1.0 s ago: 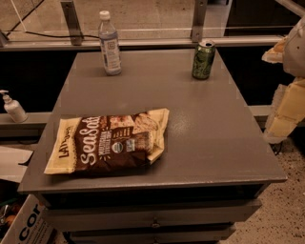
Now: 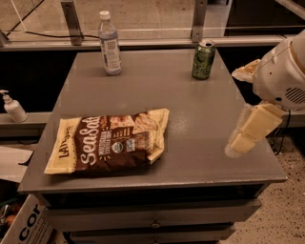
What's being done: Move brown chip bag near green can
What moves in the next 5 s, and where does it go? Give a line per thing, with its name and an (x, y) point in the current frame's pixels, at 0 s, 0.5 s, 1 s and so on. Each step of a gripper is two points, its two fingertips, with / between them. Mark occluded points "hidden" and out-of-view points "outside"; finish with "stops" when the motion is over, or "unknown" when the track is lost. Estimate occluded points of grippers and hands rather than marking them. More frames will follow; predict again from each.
brown chip bag: (110, 142) (110, 142) (110, 142) (109, 142) (107, 143) (105, 144) (112, 141) (123, 136) (151, 124) (173, 111) (173, 112)
robot gripper: (231, 153)/(233, 74) (229, 153)/(232, 74) (203, 156)/(211, 80) (173, 160)/(185, 88) (152, 165)/(166, 99) (131, 171)/(147, 110) (133, 162)/(146, 116) (145, 146)/(154, 120) (171, 127)/(178, 110) (190, 111)/(198, 96) (190, 112)/(198, 97)

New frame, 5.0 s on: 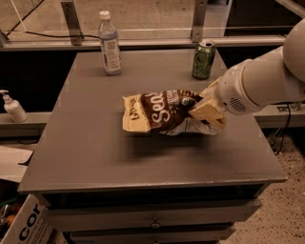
brown chip bag: (173, 112) (192, 98) (210, 86) (219, 80) (215, 79) (211, 78) (210, 76) (209, 78) stops
robot gripper: (190, 112)/(198, 97) (208, 99)/(214, 85) (225, 85)/(230, 73) (233, 78)/(238, 66) (228, 78)/(234, 66) (224, 78)/(230, 66) (222, 78)/(228, 66) (218, 85)/(225, 66) (213, 101)/(232, 54) (216, 102)/(239, 48) (227, 100)/(254, 46)

